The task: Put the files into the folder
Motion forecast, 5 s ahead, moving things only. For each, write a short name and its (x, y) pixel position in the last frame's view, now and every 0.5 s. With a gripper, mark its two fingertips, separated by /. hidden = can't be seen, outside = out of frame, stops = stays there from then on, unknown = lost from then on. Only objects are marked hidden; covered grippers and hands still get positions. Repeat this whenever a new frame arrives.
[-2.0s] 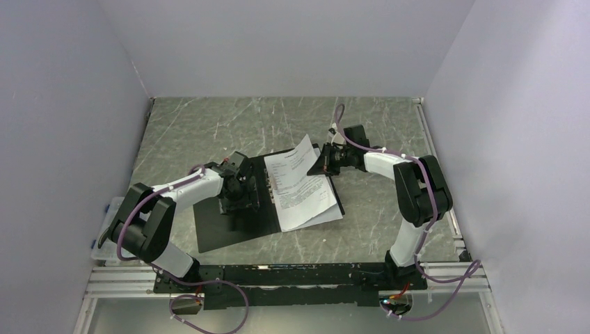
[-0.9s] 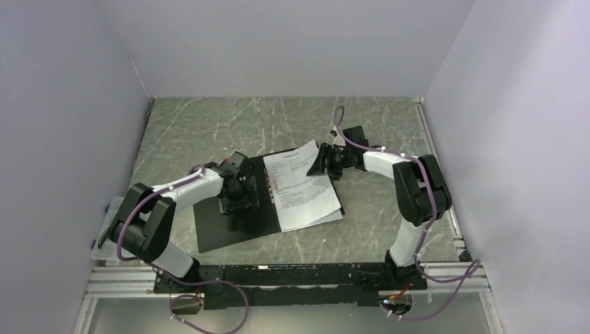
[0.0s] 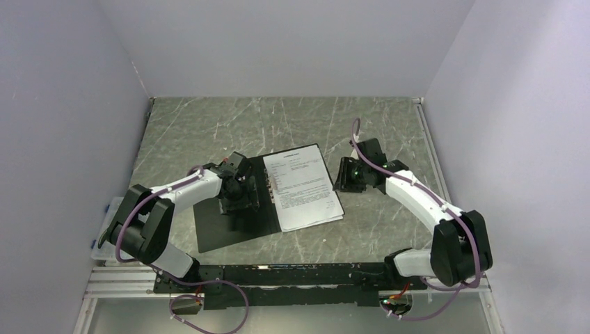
robot's left gripper: (235, 214)/(256, 210) (236, 214)/(257, 209) (237, 214)/(257, 209) (237, 214)/(257, 209) (236, 214)/(257, 210) (236, 214)/(255, 210) (224, 212)/(245, 207) (223, 218)/(244, 212) stops
robot's right gripper: (333, 189)/(340, 189) (337, 214)/(337, 214) (337, 221)/(337, 221) (336, 219)/(336, 219) (335, 216)/(335, 216) (322, 188)/(327, 188) (290, 169)/(297, 169) (274, 172)/(281, 171) (270, 178)/(277, 177) stops

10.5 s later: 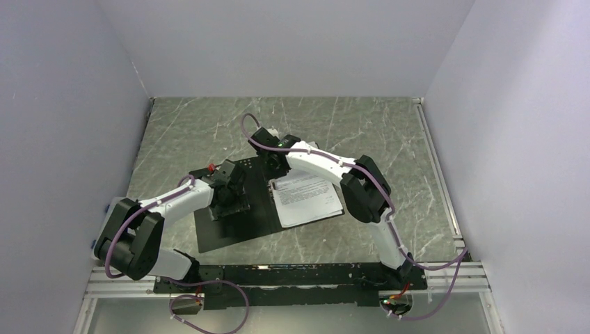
robot's right gripper: (269, 179)/(275, 178) (272, 184)/(275, 183) (274, 186)/(276, 186) (273, 190)/(280, 189) (272, 184)/(280, 182) (266, 178)/(274, 177) (264, 183)/(268, 182) (264, 185)/(267, 184) (266, 187)/(268, 187) (269, 192)/(270, 192) (272, 197)/(272, 197)

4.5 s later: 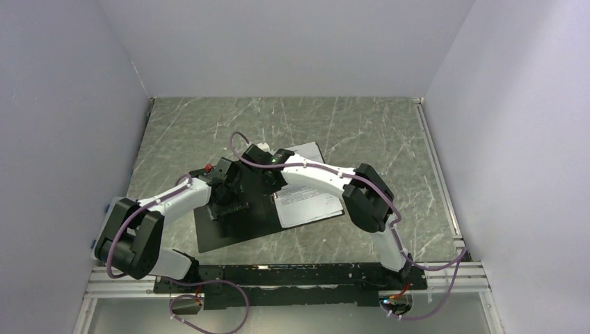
robot's left gripper: (224, 222)/(244, 215) (224, 222)/(244, 214) (224, 222)/(244, 214) (224, 222)/(244, 214) (224, 222)/(244, 214) (224, 222)/(243, 214) (226, 221)/(247, 212) (210, 208)/(234, 196) (180, 208)/(201, 191) (178, 211)/(198, 192) (174, 206)/(195, 188)
robot's right gripper: (270, 193)/(270, 193) (272, 197)/(272, 197) (274, 198)/(274, 198) (275, 200)/(275, 200) (274, 201)/(274, 201) (280, 202)/(280, 202) (291, 182)/(297, 180) (322, 174)/(339, 174) (321, 171)/(339, 172) (278, 184)/(294, 180) (263, 187)/(273, 183)

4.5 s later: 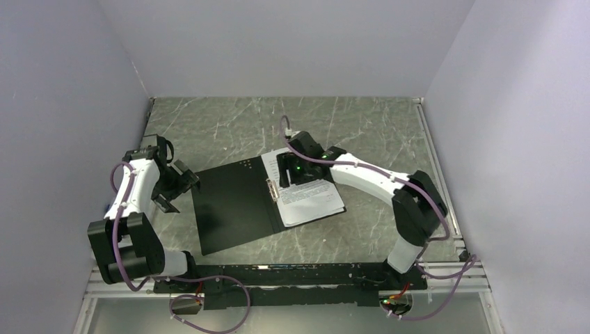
stack of printed white papers: (301, 183) (301, 183) (301, 183) (301, 183) (301, 183) (301, 183) (311, 181) (327, 177) (339, 174) (339, 175) (336, 181)
grey folder with black interior: (265, 196) (265, 196) (265, 196) (265, 196) (265, 196) (265, 196) (273, 192) (286, 187) (297, 182) stops
robot's left gripper: (178, 211)/(198, 192) (174, 206)/(195, 189) (178, 202)/(198, 185) (180, 201)/(201, 184) (180, 200)/(201, 184) (180, 200)/(201, 184) (182, 200)/(202, 183) (189, 198)/(209, 182) (211, 194)/(227, 178) (230, 188)/(238, 175) (236, 183)/(236, 183)
robot's right gripper: (281, 184)/(297, 180) (262, 186)/(273, 182) (267, 189)/(274, 187) (267, 189)/(278, 185) (269, 189)/(276, 186) (270, 188)/(276, 186) (277, 187)/(283, 185) (292, 179)/(299, 177) (306, 173)/(313, 171) (306, 171)/(313, 170) (307, 176)/(314, 175)

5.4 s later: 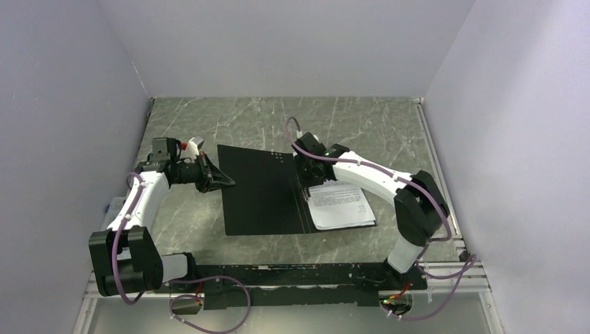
stack of printed white papers: (332, 189) (317, 198) (309, 198) (307, 197) (305, 197) (300, 197) (290, 198) (281, 200) (278, 201) hidden hidden
grey folder with black interior: (293, 192) (282, 198) (277, 198) (276, 197) (275, 196) (272, 195) (273, 193) (274, 193) (275, 196) (276, 201) (277, 201)
robot's left gripper: (234, 183)/(234, 183) (228, 188)/(228, 188) (222, 185)/(222, 185) (221, 184)/(221, 184) (222, 183)/(222, 183) (220, 180)/(227, 175) (226, 169)/(238, 158) (246, 164)/(257, 153) (272, 184)/(284, 173) (279, 192)/(292, 181) (268, 179)/(286, 172)
robot's right gripper: (301, 186)/(308, 184) (299, 178)/(318, 175) (336, 184)/(350, 185) (332, 187)/(344, 189) (326, 186)/(337, 188) (319, 185)/(330, 188) (310, 189)/(321, 192) (302, 193)/(313, 196) (303, 197)/(314, 200) (325, 197)/(337, 200) (336, 184)/(347, 185)

